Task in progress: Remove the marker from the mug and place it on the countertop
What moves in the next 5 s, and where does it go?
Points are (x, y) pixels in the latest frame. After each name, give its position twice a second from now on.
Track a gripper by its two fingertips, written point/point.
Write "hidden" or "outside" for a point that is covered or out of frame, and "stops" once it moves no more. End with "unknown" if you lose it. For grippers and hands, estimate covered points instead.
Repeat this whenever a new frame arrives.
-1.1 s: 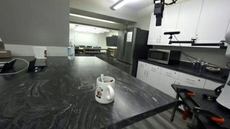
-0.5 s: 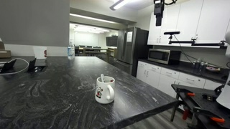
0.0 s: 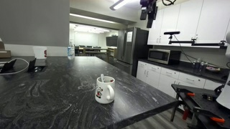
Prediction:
marker with orange cap: (105, 86) (105, 86) (105, 86) (105, 86) (105, 86) (105, 86) (105, 86) (104, 77) (114, 66) (125, 68) (128, 74)
gripper: (148, 28)/(142, 20) (134, 44)/(122, 42) (129, 62)/(117, 63) (120, 71)/(112, 72) (111, 76)/(103, 77) (107, 79)/(99, 81) (105, 82)/(101, 83) (101, 71)/(97, 72) (112, 57)/(109, 57) (121, 62)/(118, 63) (123, 70)/(121, 70)

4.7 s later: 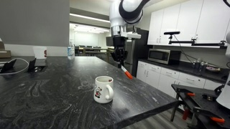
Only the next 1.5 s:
marker with orange cap: (126, 72) (129, 75) (132, 78) (130, 90)
gripper: (122, 67)/(120, 68) (125, 71)/(123, 72) (128, 72)/(126, 73) (131, 70)/(126, 73)

